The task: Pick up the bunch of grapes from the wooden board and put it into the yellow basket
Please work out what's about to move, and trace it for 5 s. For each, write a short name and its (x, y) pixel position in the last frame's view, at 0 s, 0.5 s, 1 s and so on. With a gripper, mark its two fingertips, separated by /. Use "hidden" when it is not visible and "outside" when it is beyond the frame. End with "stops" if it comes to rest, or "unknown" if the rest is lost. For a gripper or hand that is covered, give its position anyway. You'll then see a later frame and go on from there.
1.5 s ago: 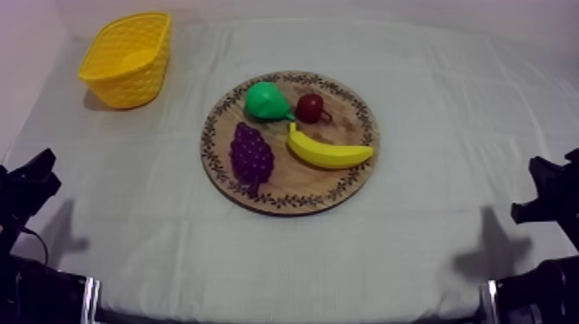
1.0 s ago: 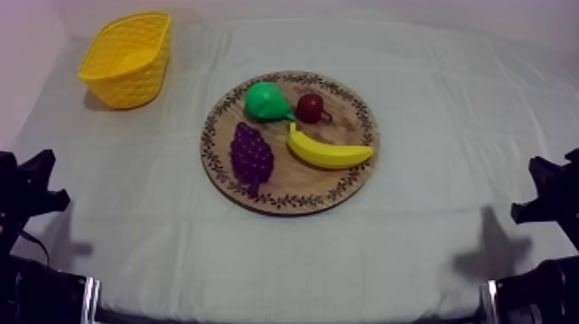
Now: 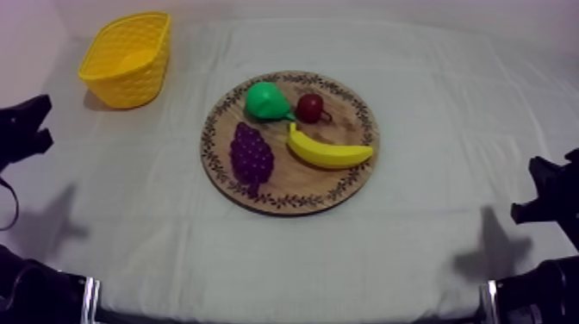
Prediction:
robot's left gripper: (50, 112)/(50, 112) (79, 62)/(79, 62) (135, 32)/(135, 32) (205, 26)/(205, 26) (252, 50)/(252, 50) (257, 77)/(257, 77) (257, 97)/(258, 98) (249, 95)/(254, 95) (203, 111)/(253, 113) (196, 119)/(265, 122) (210, 141)/(274, 146)

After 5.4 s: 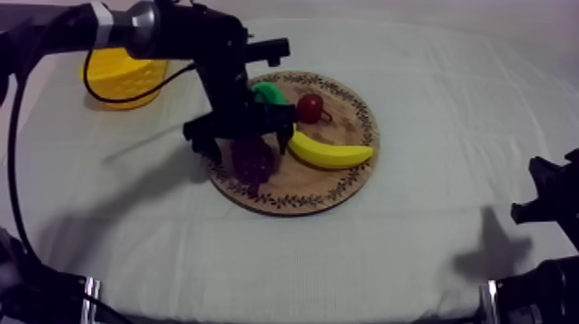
purple bunch of grapes: (252, 158) (250, 158) (250, 157) (248, 144) (217, 100) (134, 67) (82, 61) (86, 18) (106, 25) (120, 44) (127, 53)
robot's left gripper: (214, 153)/(275, 158) (216, 159)/(272, 165) (223, 160)/(265, 165) (227, 149)/(272, 155) (192, 102)/(242, 104) (112, 83)/(154, 84) (55, 78)/(92, 72) (64, 33)/(101, 23) (94, 43)/(128, 35) (102, 49)/(138, 41) (96, 46)/(144, 35)

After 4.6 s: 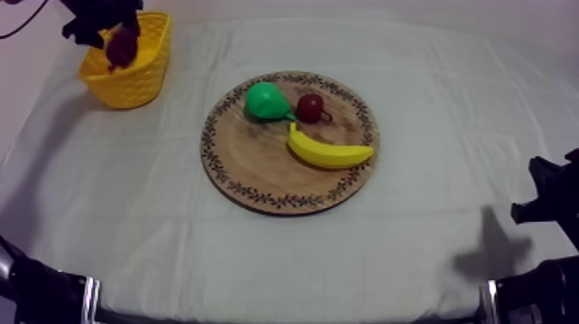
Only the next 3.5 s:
purple bunch of grapes: (122, 48) (128, 54) (134, 60) (139, 66) stops
robot's left gripper: (101, 48)/(141, 39) (95, 45)/(142, 35) (106, 46)/(132, 42) (105, 62)/(108, 62) (56, 126)/(56, 126) (56, 170)/(56, 170) (49, 163)/(49, 163) (52, 161)/(52, 161)

